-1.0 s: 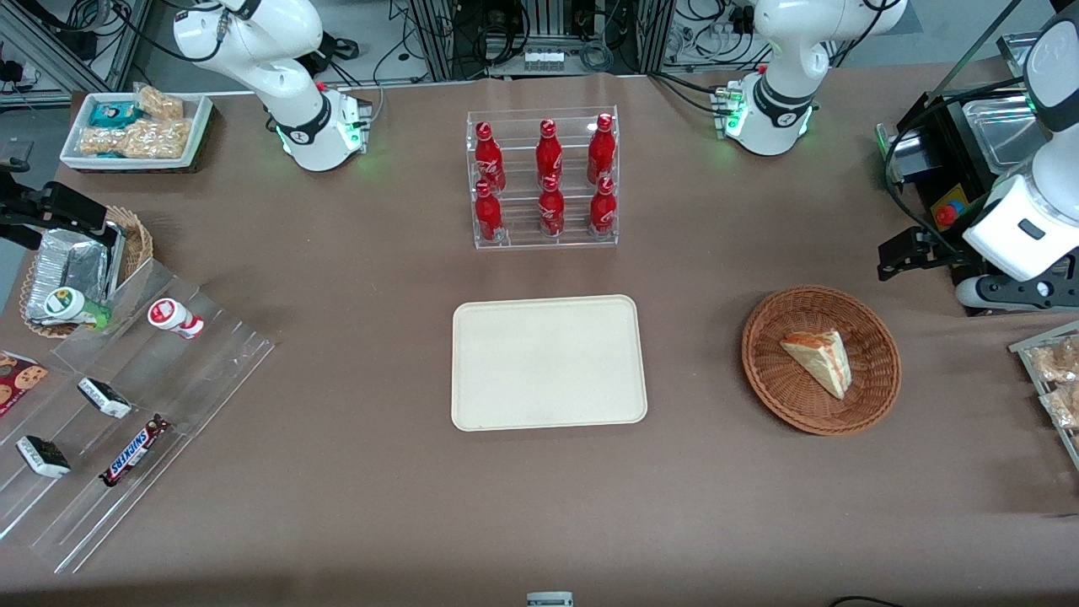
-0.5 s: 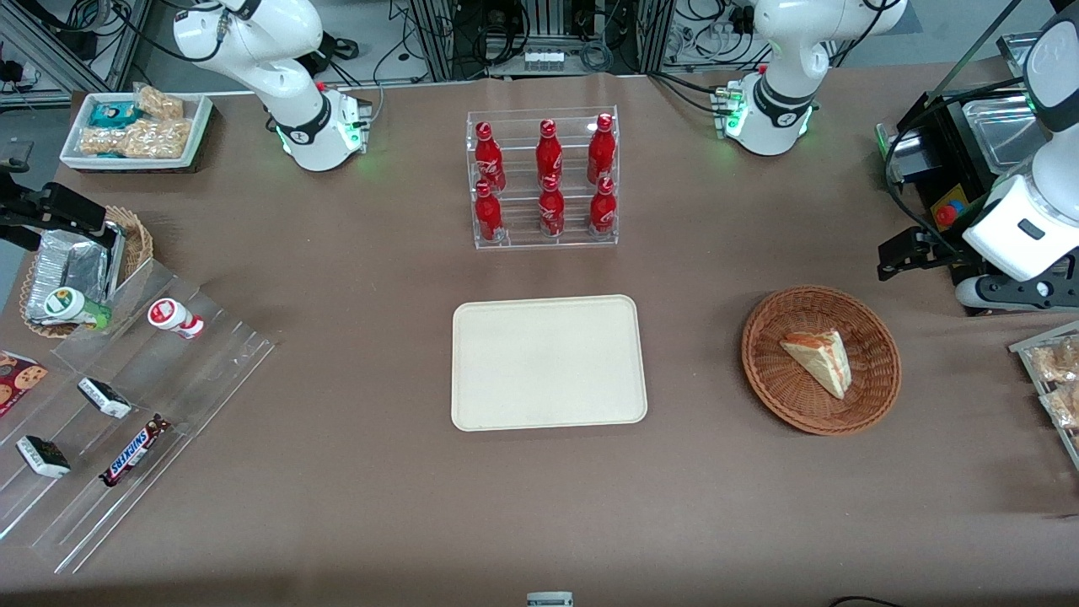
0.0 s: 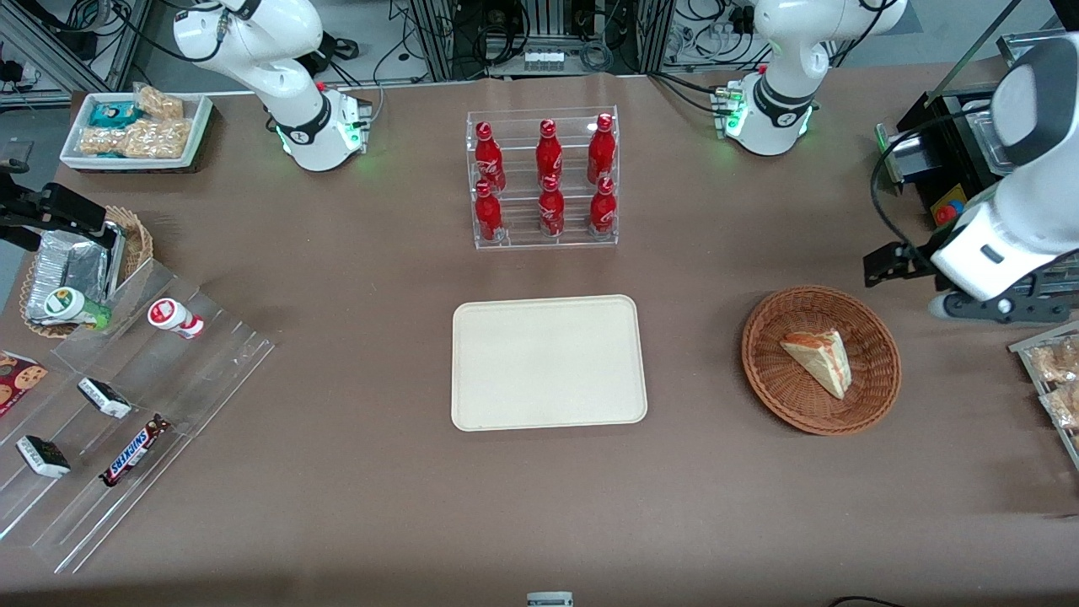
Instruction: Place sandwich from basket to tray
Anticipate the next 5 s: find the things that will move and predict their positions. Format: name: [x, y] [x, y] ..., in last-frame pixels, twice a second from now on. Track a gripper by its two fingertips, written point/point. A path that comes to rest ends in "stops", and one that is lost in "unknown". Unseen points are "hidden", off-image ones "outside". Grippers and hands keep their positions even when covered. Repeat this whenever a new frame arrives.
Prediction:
triangular sandwich: [821, 361] [821, 361] [821, 361] [821, 361] [819, 361] [769, 360] [658, 360] [558, 368] [541, 364] stops
gripper: [868, 282]/[933, 285] [827, 316]/[879, 315] [819, 338]/[860, 319] [814, 363]/[839, 330] [816, 354]/[829, 337] [782, 346]/[789, 340] [652, 333]/[659, 330] [556, 342]/[563, 341] [541, 341]/[548, 340] [524, 347]/[556, 344] [581, 342]/[634, 333]

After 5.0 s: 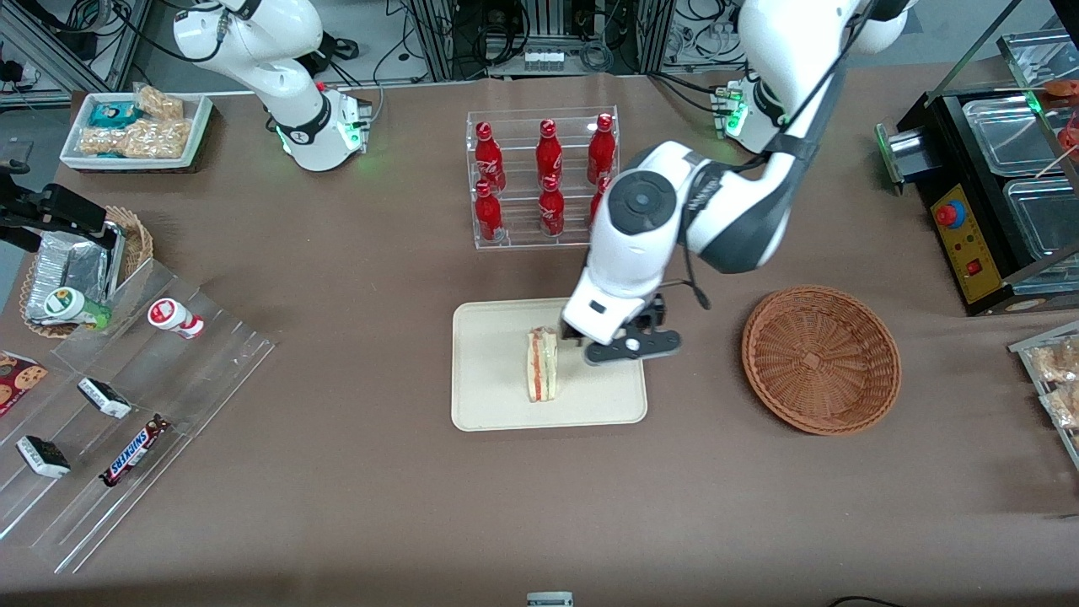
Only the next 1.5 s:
gripper: [581, 342]/[634, 333] [707, 344]/[765, 336] [822, 317]/[885, 312] [882, 286]/[948, 281]

